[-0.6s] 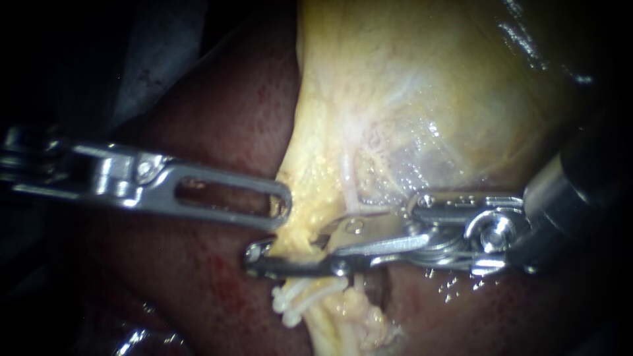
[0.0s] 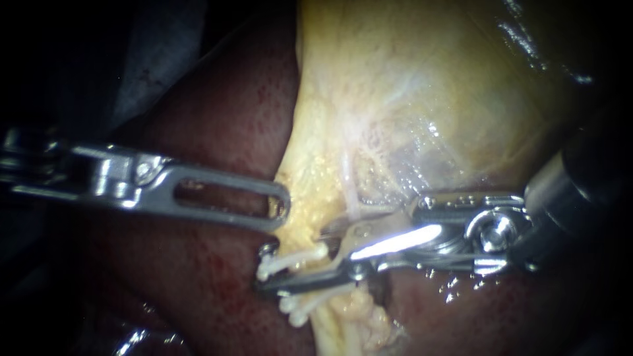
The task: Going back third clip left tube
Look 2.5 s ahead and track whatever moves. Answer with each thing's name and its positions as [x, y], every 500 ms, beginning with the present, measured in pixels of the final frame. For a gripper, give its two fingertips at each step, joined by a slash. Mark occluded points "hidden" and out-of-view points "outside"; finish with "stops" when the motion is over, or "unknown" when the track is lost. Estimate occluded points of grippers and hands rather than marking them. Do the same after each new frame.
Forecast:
white surgical clip: [291, 260] [289, 256] [289, 256] [289, 256] [311, 262] [337, 267]
white surgical clip: [310, 288] [308, 285] [309, 282] [310, 280] [325, 287] [346, 293]
white surgical clip: [320, 301] [318, 298] [318, 297] [318, 296] [331, 303] [349, 309]
yellowish cystic duct: [315, 279] [314, 278] [314, 277] [314, 277] [329, 281] [349, 285]
thin pink cystic artery: [356, 222] [355, 222] [356, 221] [356, 221] [366, 224] [381, 228]
left gripper: [288, 207]/[284, 202] [289, 207]/[285, 202] [288, 206]/[284, 201] [288, 205]/[284, 200] [316, 214]/[312, 208] [349, 221]/[345, 214]
right gripper: [258, 287]/[266, 245] [253, 293]/[264, 239] [339, 256]/[343, 203] [424, 220]/[422, 166] [454, 208]/[449, 153] [458, 208]/[452, 154]

